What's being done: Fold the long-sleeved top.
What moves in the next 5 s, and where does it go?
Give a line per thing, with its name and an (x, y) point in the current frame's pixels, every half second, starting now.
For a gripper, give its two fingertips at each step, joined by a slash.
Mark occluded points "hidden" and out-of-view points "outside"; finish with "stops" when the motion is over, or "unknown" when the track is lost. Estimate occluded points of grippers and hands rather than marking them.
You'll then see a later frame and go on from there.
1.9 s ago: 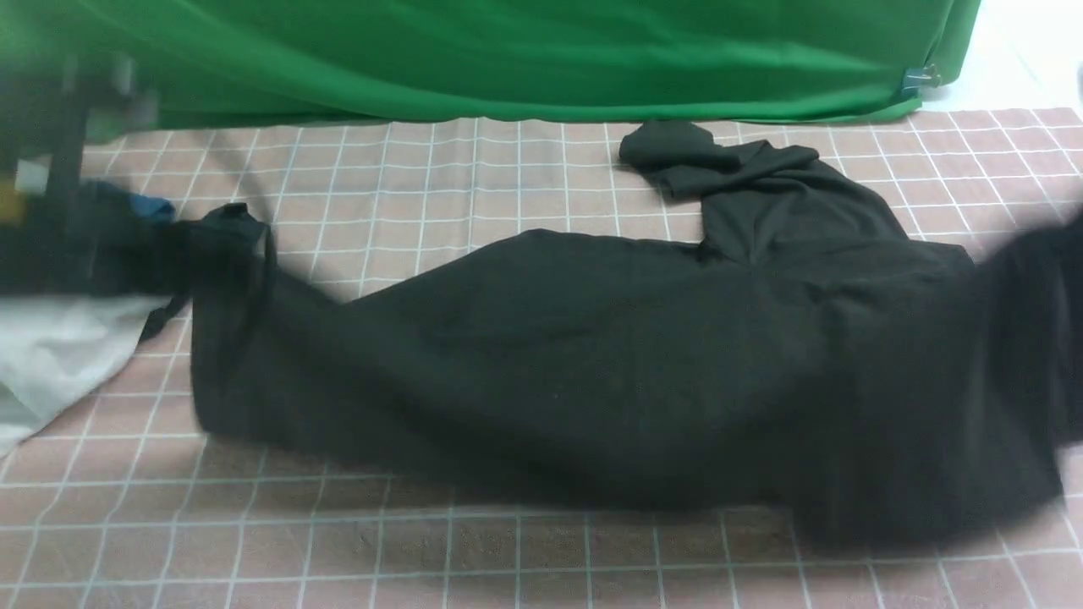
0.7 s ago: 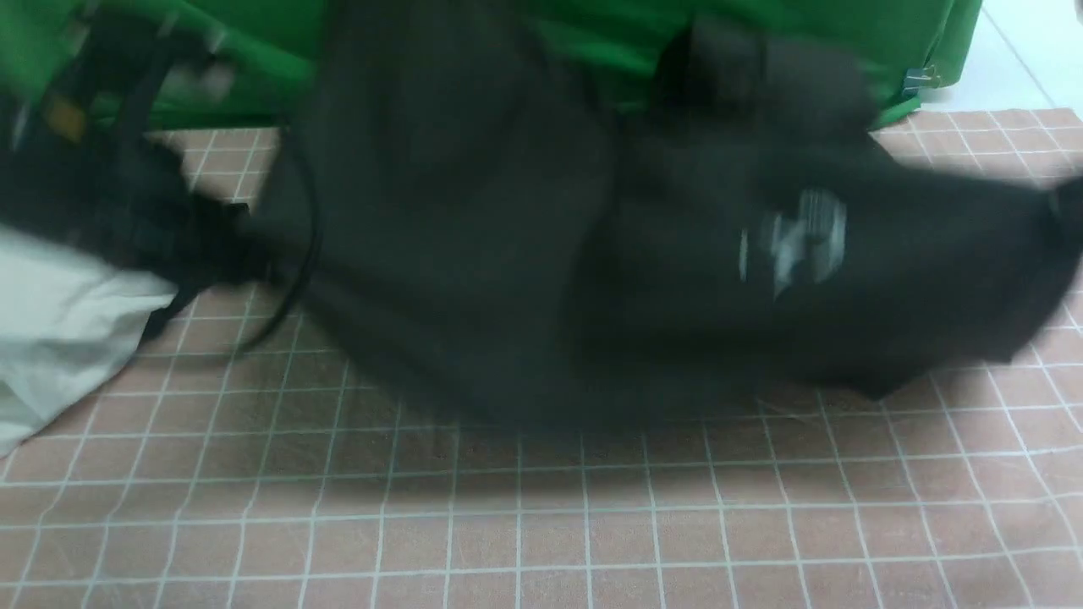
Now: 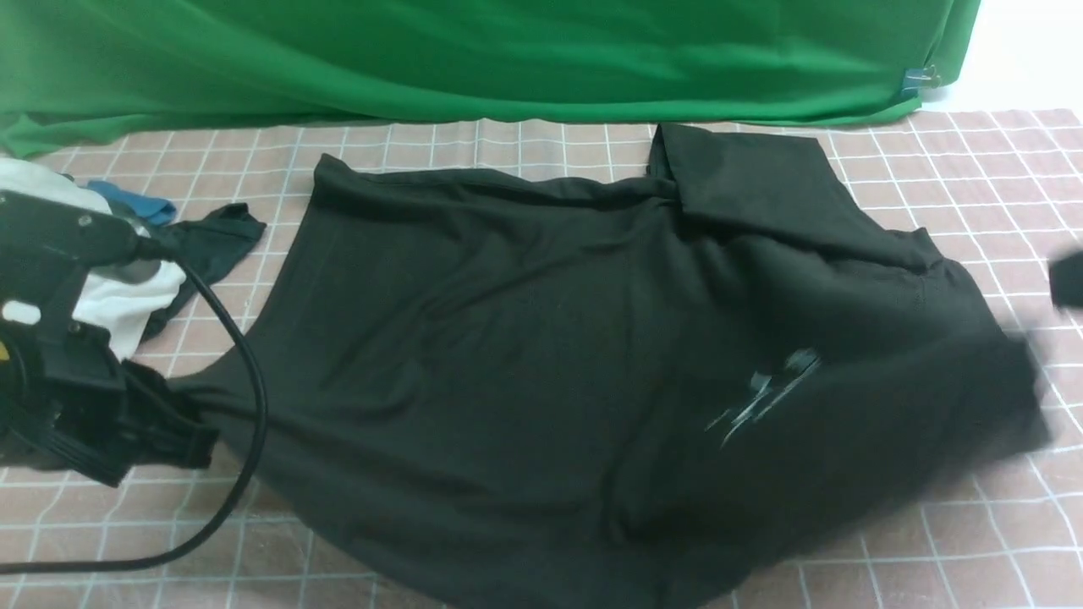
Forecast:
black long-sleeved top: (618, 372) (643, 376) (643, 376) (643, 376) (642, 362) (640, 309) (640, 313) (640, 313) (640, 313) (640, 313) (642, 331)
robot's left gripper: (169, 424)/(175, 426) (172, 358)/(178, 359) (176, 358)/(182, 359) (178, 357)/(184, 359) (175, 348)/(181, 350) (175, 347)/(181, 348) (178, 348)/(184, 349) (187, 354)/(193, 356) stops
robot's right gripper: (1067, 313)/outside (958, 265)/(962, 263) outside outside (885, 355)/(892, 351) (894, 188)/(908, 184) (1023, 420)/outside (965, 531)/(1018, 483) (963, 497)/(1018, 451) (963, 470)/(998, 448) (999, 541)/(1006, 537)

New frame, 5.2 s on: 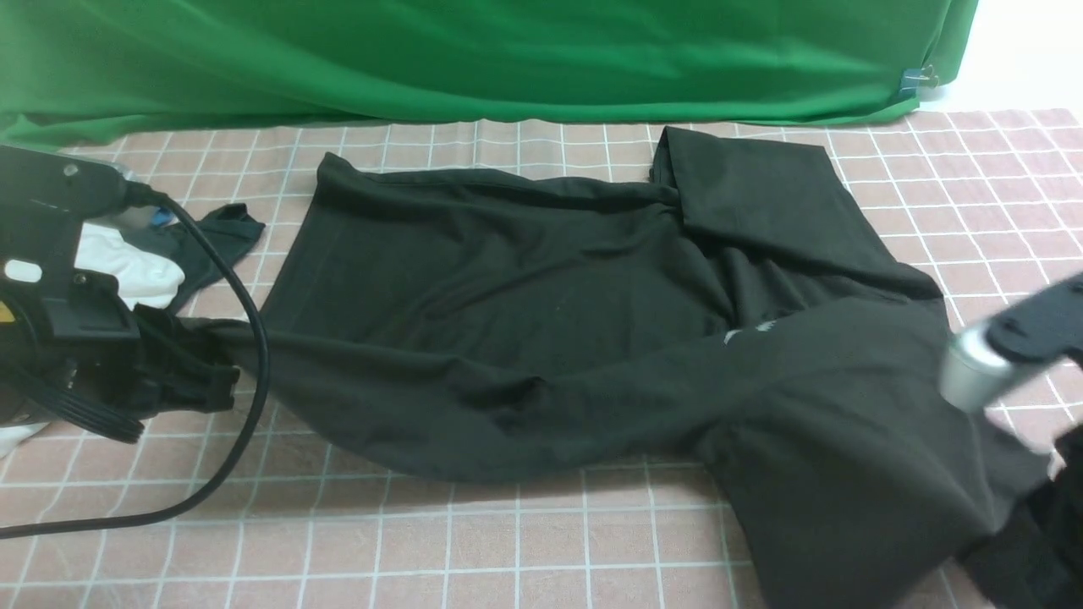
black long-sleeved top: (643, 343) (608, 389) (591, 407) (541, 430) stops
robot's left gripper: (195, 357)/(200, 358) (195, 361)/(201, 362) (160, 417)/(166, 419) outside outside outside outside outside outside/(5, 453) outside/(8, 454) outside/(1, 487)
robot's right gripper: (999, 585)/(1007, 580) outside outside outside outside (801, 429)/(807, 424) (774, 407)/(827, 367) outside outside outside outside

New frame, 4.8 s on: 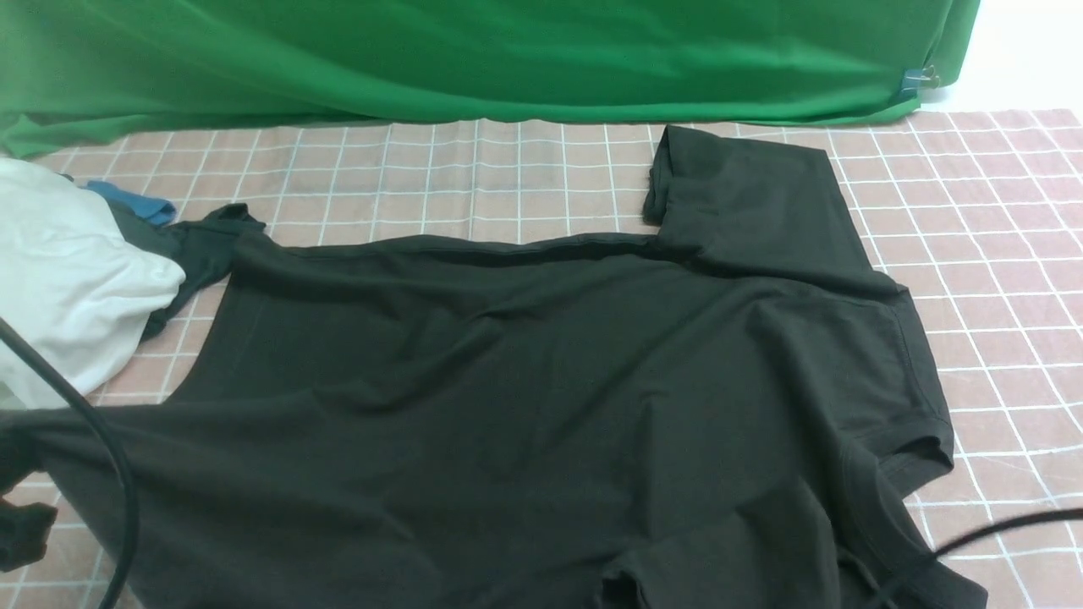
robot's left gripper: outside/(7, 459) outside outside outside outside outside outside outside/(2, 529) outside stops
robot's right gripper: outside outside (690, 247)/(697, 231) (631, 164)/(635, 148) (554, 127)/(557, 111) (471, 182)/(473, 166) (499, 257)/(511, 202) (590, 366)/(624, 338) (520, 593)/(568, 544) (553, 563)/(565, 548) (541, 595)/(544, 590)

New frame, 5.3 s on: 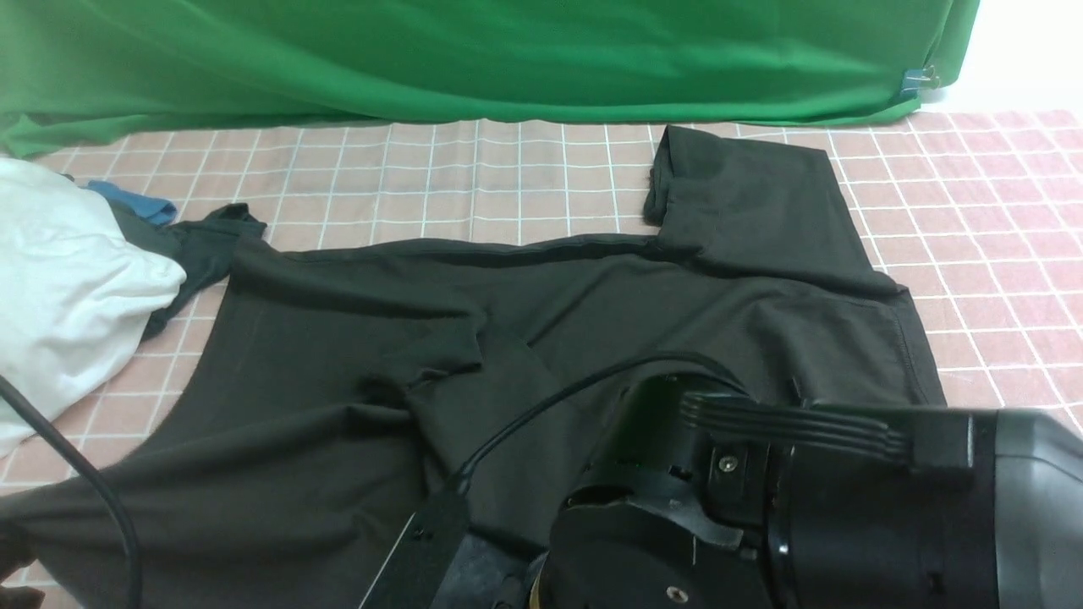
robot's right gripper: outside outside/(543, 589) (414, 427)/(430, 367) (407, 356)/(413, 335) (388, 407)/(402, 359) (394, 374)/(402, 341) (352, 293)/(355, 279) (367, 331)/(403, 278) outside/(463, 578) (446, 583)/(465, 548) outside/(446, 602)

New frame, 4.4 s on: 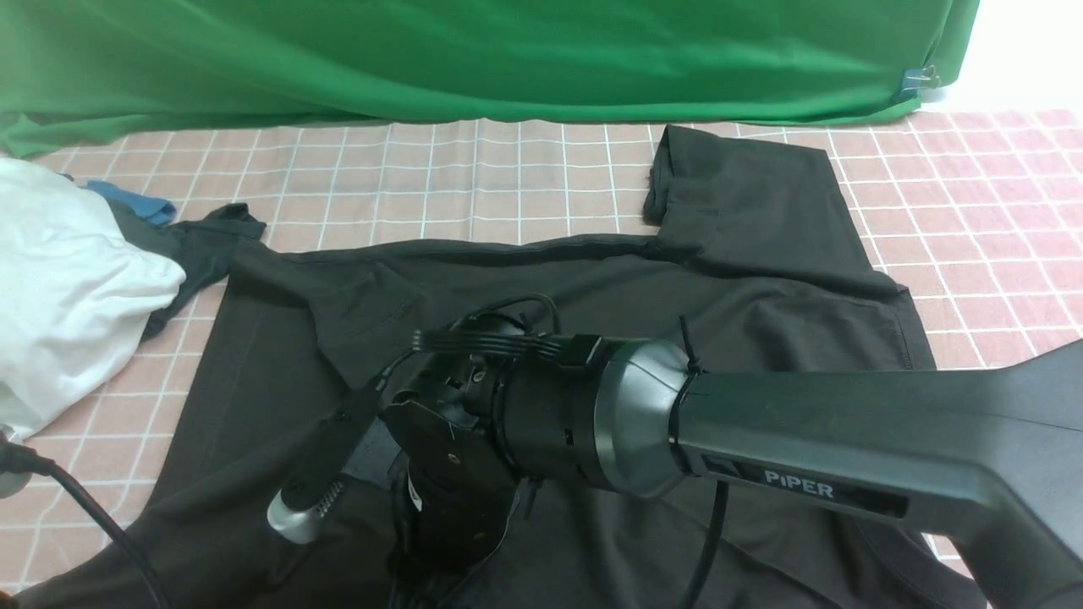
black long-sleeved top: (548, 440) (548, 440) (548, 440) (548, 440) (548, 440) (555, 442) (566, 447) (577, 451) stops
robot's right gripper: (441, 592)/(467, 544) (453, 597)/(456, 590) outside outside outside outside outside outside outside (847, 192)/(902, 191) (814, 120)/(872, 127)

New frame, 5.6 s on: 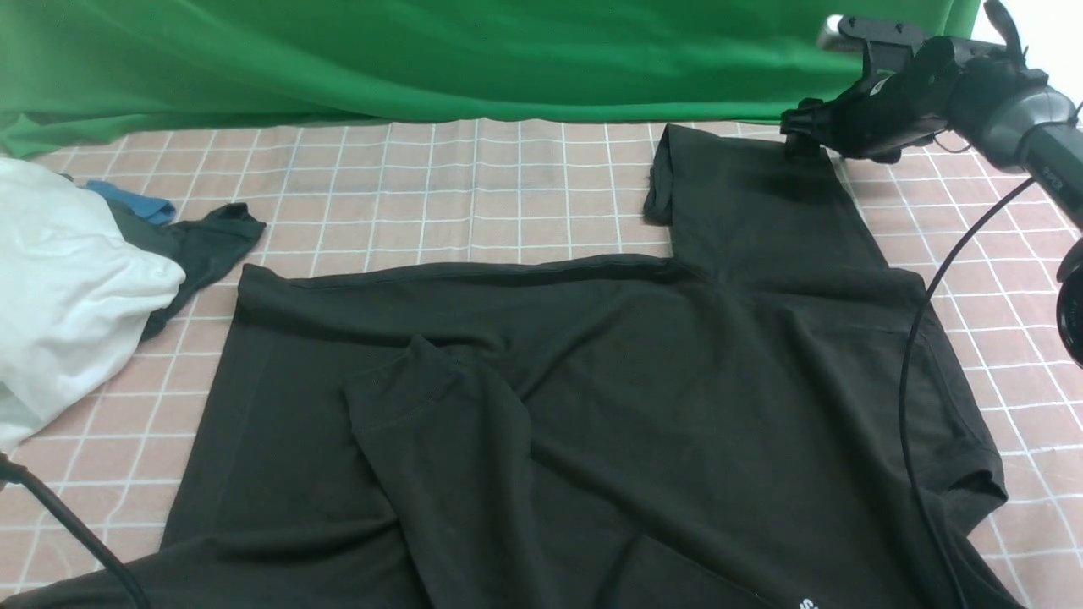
robot's right gripper: (791, 160)/(841, 167) (793, 158)/(797, 158) (776, 120)/(780, 119) (768, 400)/(795, 392) (733, 160)/(797, 159) (694, 210)/(748, 208) (703, 211)/(725, 209) (704, 139)/(712, 137) (508, 317)/(518, 312) (420, 440)/(441, 424) (421, 443)/(466, 396)

